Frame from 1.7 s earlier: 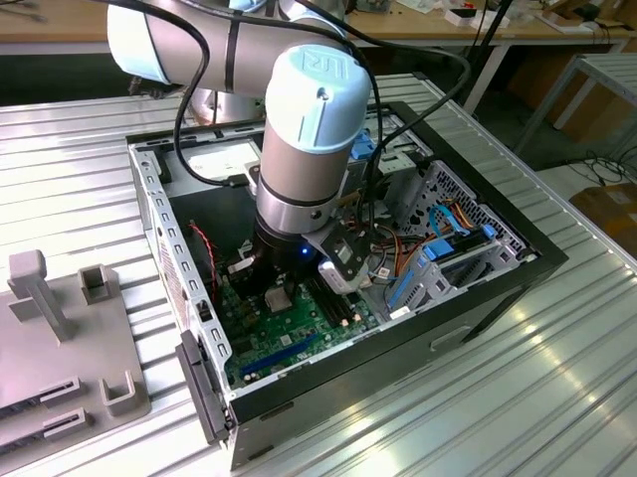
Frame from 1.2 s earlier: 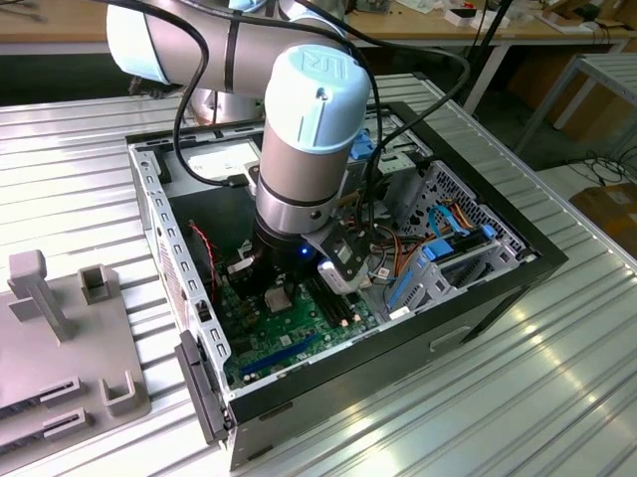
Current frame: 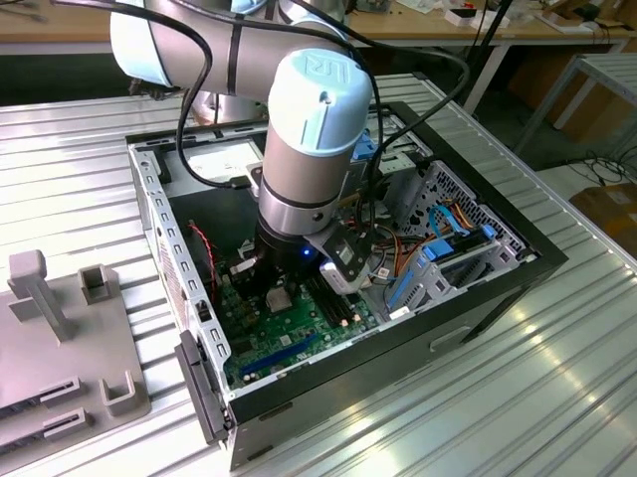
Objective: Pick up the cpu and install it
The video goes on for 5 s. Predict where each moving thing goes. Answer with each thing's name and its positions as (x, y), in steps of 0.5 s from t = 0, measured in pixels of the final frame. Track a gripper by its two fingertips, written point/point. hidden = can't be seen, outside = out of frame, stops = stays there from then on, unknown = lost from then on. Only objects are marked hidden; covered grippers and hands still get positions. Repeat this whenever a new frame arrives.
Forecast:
gripper: (290, 293)/(260, 304) (289, 294)/(260, 304) (289, 293)/(260, 304) (290, 293)/(261, 303) (290, 292)/(261, 303) (290, 292)/(261, 303) (290, 292)/(260, 303) (291, 286)/(261, 297) (286, 288)/(266, 295) (278, 291)/(274, 293) (276, 292)/(276, 292)

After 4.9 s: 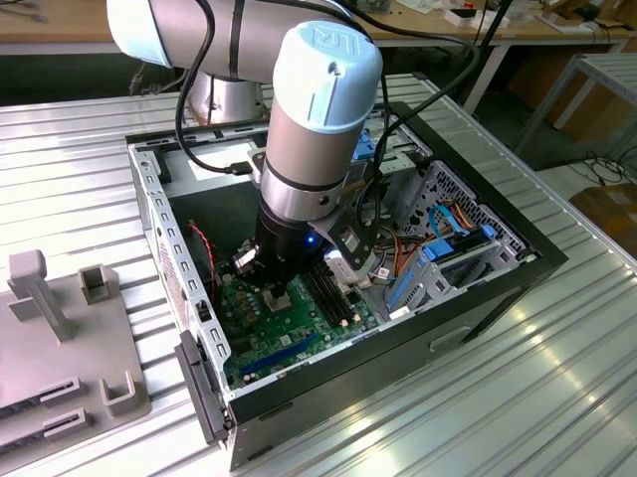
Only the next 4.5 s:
gripper: (276, 292)/(276, 292) (276, 292)/(276, 292) (276, 292)/(276, 292) (276, 292)/(276, 292) (281, 290)/(281, 290) (288, 288)/(288, 288) (293, 286)/(292, 287) stops

